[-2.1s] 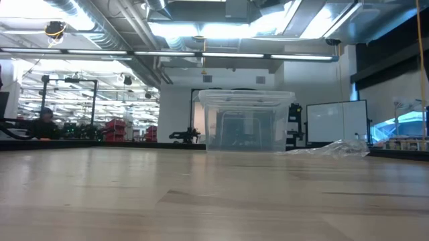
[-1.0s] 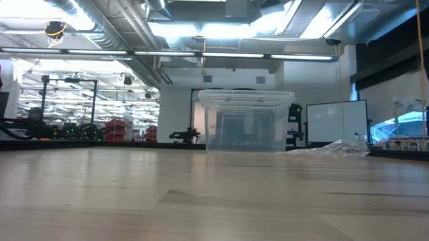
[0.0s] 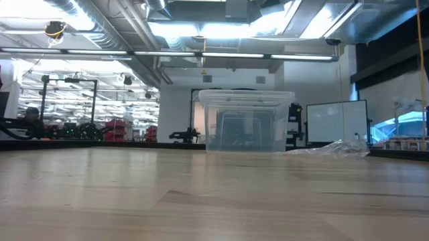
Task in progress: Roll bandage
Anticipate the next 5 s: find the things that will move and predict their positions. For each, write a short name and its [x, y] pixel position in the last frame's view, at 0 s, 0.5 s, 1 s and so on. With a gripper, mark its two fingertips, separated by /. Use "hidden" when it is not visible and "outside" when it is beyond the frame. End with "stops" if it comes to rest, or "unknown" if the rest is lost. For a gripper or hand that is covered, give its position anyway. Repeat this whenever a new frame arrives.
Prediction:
red bandage: hidden hidden hidden hidden hidden hidden hidden hidden [342, 5] [333, 1] [332, 6]
robot's right gripper: outside outside outside outside outside outside outside outside outside/[302, 9] outside outside/[289, 14]

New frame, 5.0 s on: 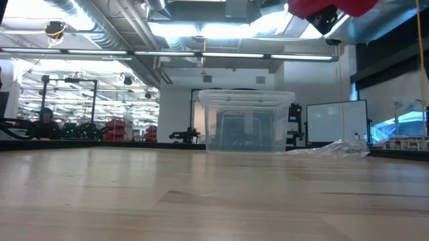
red bandage: [332, 6] [350, 6] [335, 6] [354, 5] [342, 11] [322, 19] [301, 23] [301, 28] [307, 34] [304, 37] [302, 39]
robot's right gripper: outside/[289, 14] outside outside/[291, 7] outside outside outside outside [363, 5]/[346, 21] [355, 46]/[342, 56] [352, 8]/[338, 20] [363, 8]/[345, 23]

